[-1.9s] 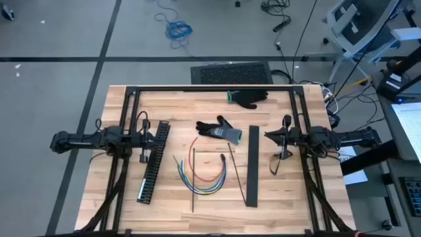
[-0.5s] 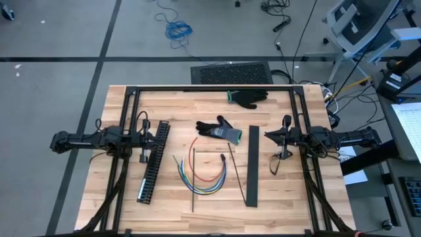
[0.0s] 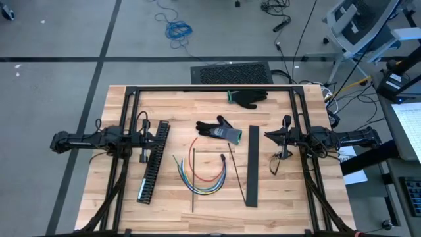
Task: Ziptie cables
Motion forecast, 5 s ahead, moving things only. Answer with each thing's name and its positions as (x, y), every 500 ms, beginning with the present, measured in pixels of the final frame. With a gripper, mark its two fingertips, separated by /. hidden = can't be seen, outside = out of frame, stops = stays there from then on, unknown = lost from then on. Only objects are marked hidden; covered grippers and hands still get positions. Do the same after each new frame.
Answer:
robot's left gripper: (167, 142)/(167, 142) (167, 142)/(167, 142) (167, 142)/(167, 142) (167, 142)/(167, 142) (167, 142)/(167, 142) (167, 142)/(167, 142) (167, 142)/(167, 142) (166, 142)/(166, 142) (166, 145)/(166, 145) (161, 128)/(161, 128) (154, 115)/(154, 115)

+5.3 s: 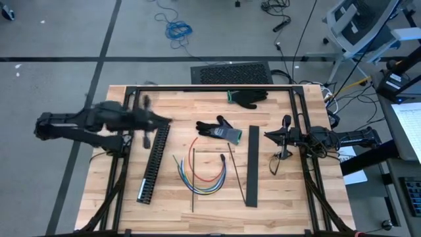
robot's left gripper: (178, 125)/(178, 125) (194, 152)/(195, 155) (196, 146)/(199, 151) (196, 145)/(199, 150) (196, 145)/(198, 150) (193, 131)/(195, 136) (176, 144)/(178, 151) (169, 146)/(172, 152) (168, 146)/(170, 151) (168, 150)/(169, 156) (168, 152)/(168, 158)
robot's right gripper: (264, 134)/(264, 134) (264, 134)/(264, 134) (264, 134)/(264, 134) (264, 134)/(264, 134) (265, 133)/(265, 133) (266, 123)/(266, 122) (247, 138)/(247, 134) (216, 149)/(218, 143) (197, 152)/(200, 147) (191, 152)/(196, 150) (193, 156)/(198, 155)

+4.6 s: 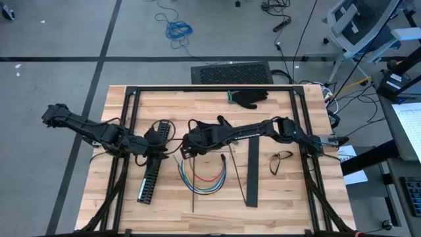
black zip tie: (193, 180) (193, 180) (193, 180) (193, 180) (197, 179) (200, 175) (201, 159) (185, 142) (183, 140) (221, 136) (224, 131)
robot's left gripper: (167, 151)/(168, 158) (168, 152)/(168, 158) (168, 152)/(169, 158) (168, 152)/(169, 158) (168, 152)/(169, 158) (168, 152)/(169, 158) (165, 142)/(164, 148) (149, 120)/(148, 127) (152, 125)/(149, 131) (155, 114)/(155, 118) (182, 123)/(185, 130)
robot's right gripper: (192, 152)/(197, 150) (192, 156)/(197, 155) (191, 153)/(196, 152) (190, 155)/(195, 154) (195, 154)/(195, 154) (192, 150)/(192, 150) (186, 141)/(186, 141) (176, 116)/(176, 116) (174, 116)/(174, 116) (228, 112)/(228, 112) (227, 102)/(227, 102)

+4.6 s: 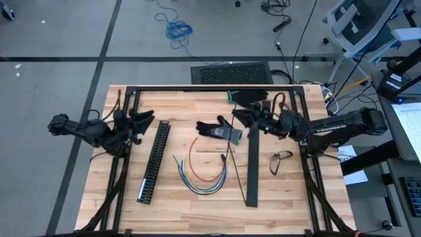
black zip tie: (230, 134) (222, 131) (214, 127) (206, 124) (207, 122) (206, 129) (205, 130) (204, 129) (196, 132) (193, 133) (192, 133)
robot's left gripper: (157, 113)/(158, 118) (187, 123)/(190, 130) (196, 130)/(196, 138) (197, 137)/(197, 143) (193, 136)/(194, 137) (190, 128)/(188, 122) (195, 139)/(194, 146) (194, 138)/(192, 141) (194, 149)/(192, 151) (194, 156)/(192, 158) (195, 158)/(193, 163)
robot's right gripper: (233, 110)/(233, 110) (224, 100)/(224, 100) (204, 103)/(204, 103) (205, 103)/(205, 103) (207, 103)/(207, 103) (202, 118)/(202, 118) (200, 111)/(200, 111) (199, 103)/(199, 103) (193, 105)/(193, 105) stops

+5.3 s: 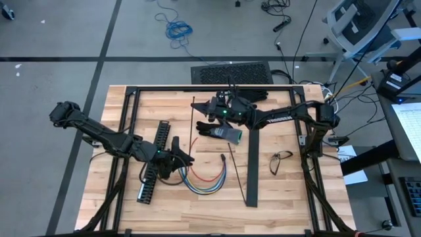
black zip tie: (191, 133) (191, 133) (191, 134) (191, 133) (193, 129) stops
robot's left gripper: (194, 162)/(192, 165) (194, 161)/(192, 164) (193, 161)/(192, 163) (194, 159)/(194, 159) (196, 146)/(196, 146) (194, 127)/(194, 127) (196, 126)/(196, 126) (195, 128)/(195, 128) (195, 127)/(195, 127) stops
robot's right gripper: (192, 103)/(192, 103) (192, 102)/(192, 102) (192, 102)/(192, 102) (191, 108)/(191, 108) (191, 114)/(191, 114) (195, 110)/(195, 110) (195, 109)/(195, 109) (193, 117)/(193, 117) stops

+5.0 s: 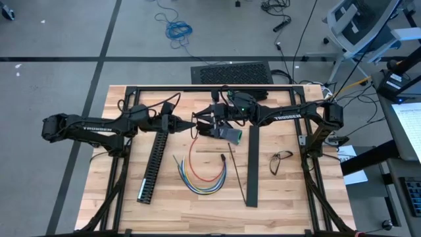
robot's right gripper: (194, 114)/(194, 114) (194, 115)/(194, 115) (194, 114)/(194, 114) (194, 114)/(194, 114) (194, 114)/(194, 114) (194, 115)/(194, 115) (193, 117)/(193, 117) (193, 118)/(193, 118) (194, 120)/(194, 120) (193, 123)/(193, 123) (193, 124)/(193, 124)

